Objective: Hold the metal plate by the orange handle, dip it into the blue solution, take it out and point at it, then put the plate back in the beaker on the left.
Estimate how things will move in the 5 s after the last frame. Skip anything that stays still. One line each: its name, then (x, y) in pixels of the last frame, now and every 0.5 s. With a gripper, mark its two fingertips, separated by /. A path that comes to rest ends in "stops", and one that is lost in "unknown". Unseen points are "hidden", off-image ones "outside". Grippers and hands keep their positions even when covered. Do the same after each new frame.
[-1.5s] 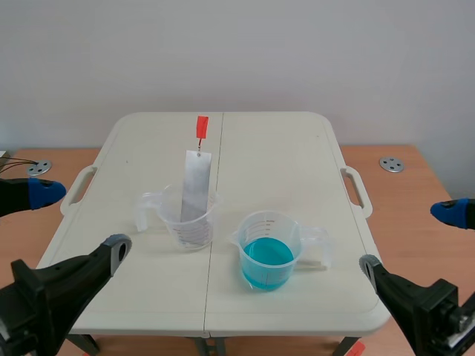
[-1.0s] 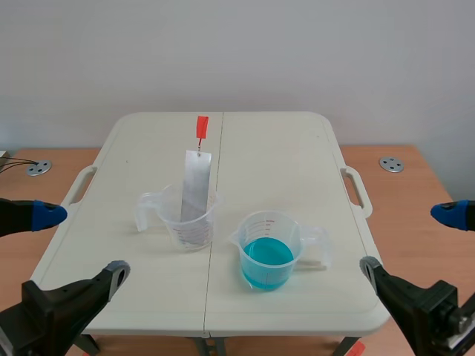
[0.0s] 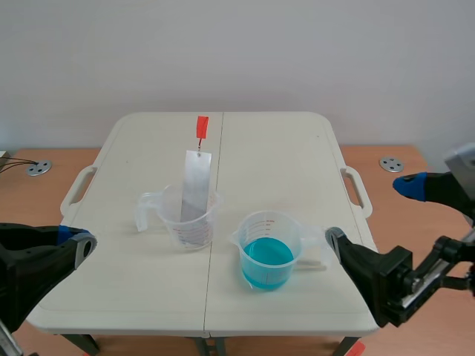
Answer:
metal plate with orange handle: (196, 185) (196, 185) (196, 185) (196, 185) (196, 185) (196, 185) (195, 185) (192, 185) (188, 185) (183, 179) (177, 171)
robot's left gripper: (80, 229)/(80, 229) outside outside stops
robot's right gripper: (337, 232)/(398, 188) (289, 191)/(346, 159) (247, 151)/(299, 129) (220, 129)/(267, 114) (182, 128)/(229, 116) (161, 129)/(208, 123) (168, 131)/(198, 128) (178, 130)/(190, 129) (181, 130)/(181, 129) (172, 129)/(172, 129) (156, 125)/(156, 124)

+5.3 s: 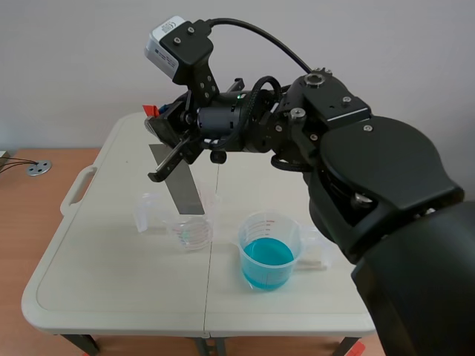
metal plate with orange handle: (175, 171) (173, 144) (170, 126) (168, 104) (203, 116) (237, 128) (267, 135) (286, 139) stops
robot's left gripper: outside outside outside outside outside (11, 253)/(11, 253) (88, 205)/(88, 205) (145, 204)/(145, 204) (198, 201)/(198, 201) (219, 186)/(219, 186) (224, 193)/(224, 193)
robot's right gripper: (152, 123)/(152, 122) (145, 89)/(146, 88) (140, 64)/(141, 63) (142, 32)/(143, 31) (173, 28)/(174, 27) (221, 50)/(223, 49) (270, 69)/(271, 68) (277, 68)/(278, 67) stops

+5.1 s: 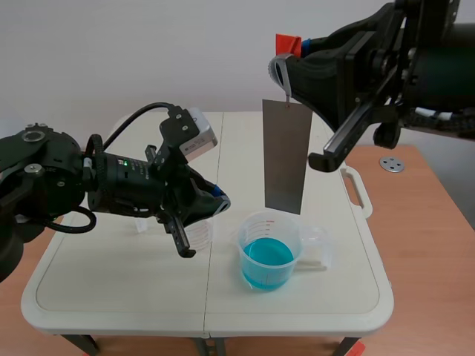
metal plate with orange handle: (286, 140) (286, 140) (286, 140) (286, 152) (286, 167) (285, 184) (283, 200) (279, 216) (276, 226) stops
robot's left gripper: (225, 194)/(225, 194) (220, 192)/(220, 192) (111, 181)/(111, 181) outside outside outside stops
robot's right gripper: (277, 68)/(278, 67) (277, 68)/(278, 67) (277, 68)/(278, 67) (280, 84)/(281, 83) (285, 99)/(286, 99) (275, 125)/(276, 124) (270, 161)/(271, 161) (268, 185)/(269, 184) stops

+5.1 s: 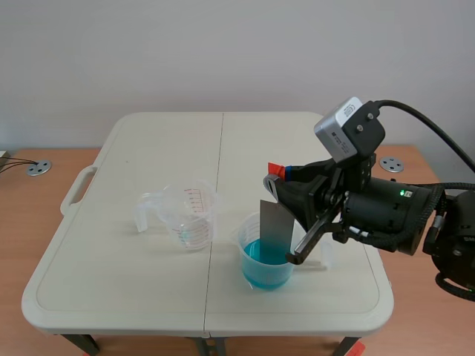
metal plate with orange handle: (276, 226) (276, 226) (276, 225) (278, 188) (273, 166) (268, 147) (269, 145) stops
robot's left gripper: outside outside outside outside outside outside (44, 295)/(44, 295) (125, 252)/(125, 252) (206, 215)/(206, 215) (223, 205)/(223, 205) (222, 203)/(222, 203)
robot's right gripper: (270, 185)/(270, 184) (270, 185)/(270, 184) (268, 181)/(269, 180) (268, 139)/(269, 139) (258, 115)/(259, 114) (257, 73)/(258, 72) (255, 74)/(256, 73) (261, 67)/(262, 66) stops

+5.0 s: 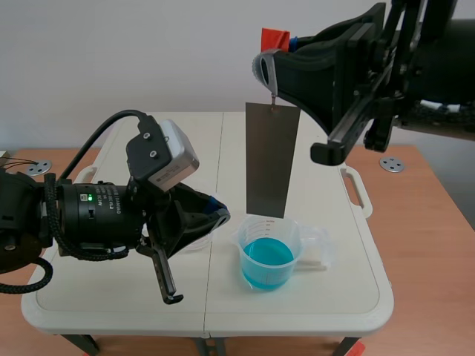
metal plate with orange handle: (271, 143) (271, 144) (271, 144) (271, 142) (272, 101) (238, 95) (207, 95) (182, 118) (164, 144) (174, 162) (181, 182)
robot's left gripper: (222, 203)/(222, 203) (170, 175)/(170, 175) outside outside outside outside outside outside outside stops
robot's right gripper: (261, 67)/(262, 66) (261, 68)/(262, 67) (261, 68)/(262, 67) (261, 67)/(262, 66) (262, 15)/(263, 14) outside (190, 15)/(191, 15) (167, 44)/(168, 44) (146, 86)/(147, 86) (153, 105)/(154, 105) (165, 131)/(165, 131)

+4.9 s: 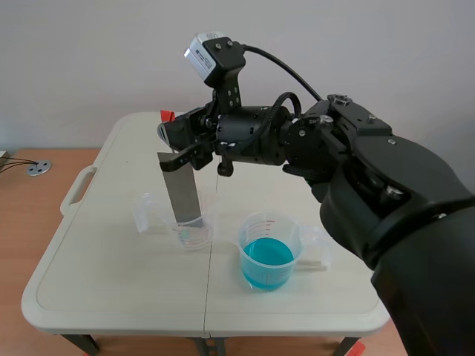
metal plate with orange handle: (180, 180) (182, 188) (183, 187) (183, 186) (193, 180) stops
robot's left gripper: outside outside outside outside outside outside outside/(23, 230) (21, 112)/(83, 175) (50, 119)/(107, 183) (50, 119)/(107, 183) (57, 126)/(115, 187)
robot's right gripper: (163, 128)/(164, 128) (168, 138)/(169, 137) (167, 145)/(167, 145) (159, 135)/(177, 128) (164, 125)/(213, 114) (191, 119)/(240, 108) (231, 132)/(282, 107) (253, 179)/(305, 142) (280, 207)/(336, 164) (293, 238)/(352, 193) (294, 237)/(353, 193)

